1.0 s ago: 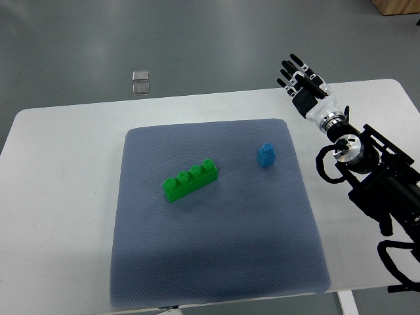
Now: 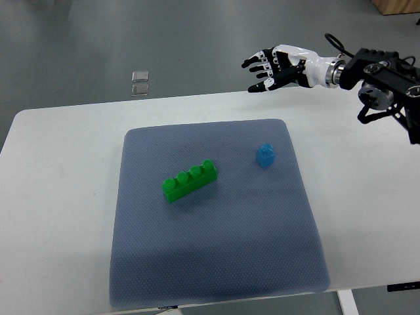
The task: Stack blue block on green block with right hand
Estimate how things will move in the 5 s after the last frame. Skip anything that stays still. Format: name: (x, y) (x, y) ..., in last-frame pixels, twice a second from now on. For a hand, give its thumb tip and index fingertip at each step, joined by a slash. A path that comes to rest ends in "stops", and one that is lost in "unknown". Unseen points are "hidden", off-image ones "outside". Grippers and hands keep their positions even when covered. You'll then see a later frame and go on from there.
blue block: (266, 156) (266, 156) (266, 156) (266, 156) (266, 156) (266, 156) (266, 156) (266, 156) (264, 144) (242, 116) (196, 117)
right robot hand: (249, 90)/(242, 66) (279, 133)/(257, 118) (274, 147)/(254, 132) (268, 160)/(251, 146) (269, 160)/(254, 148) (272, 159)/(256, 148) (271, 160)/(256, 150) (269, 160)/(255, 152) (266, 148)/(253, 141) (244, 119)/(231, 113) (198, 120)/(183, 115)

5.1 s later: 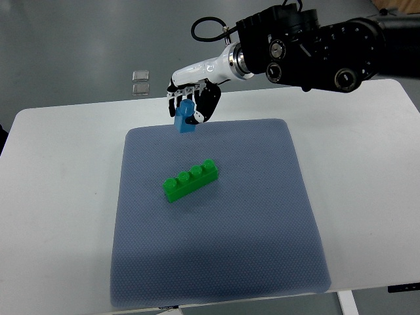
blue block: (185, 117) (188, 142) (190, 156) (192, 158) (193, 160) (194, 163) (195, 164) (195, 165) stops
right robot hand: (188, 121)/(172, 116) (191, 147)/(176, 142) (192, 160)/(178, 155) (194, 163)/(180, 157) (195, 165)/(181, 160) (196, 168)/(182, 162) (196, 169)/(182, 163) (196, 170)/(182, 164) (200, 175)/(182, 163) (203, 170)/(181, 151) (216, 129)/(197, 107)

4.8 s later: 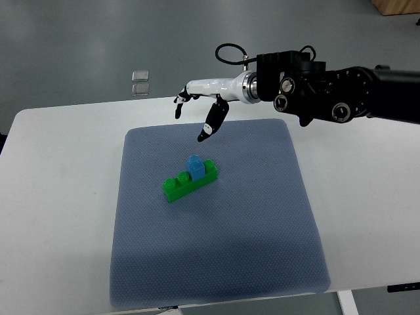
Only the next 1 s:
right robot hand: (199, 140)/(177, 117) (244, 110)/(230, 89) (288, 81)/(283, 60)

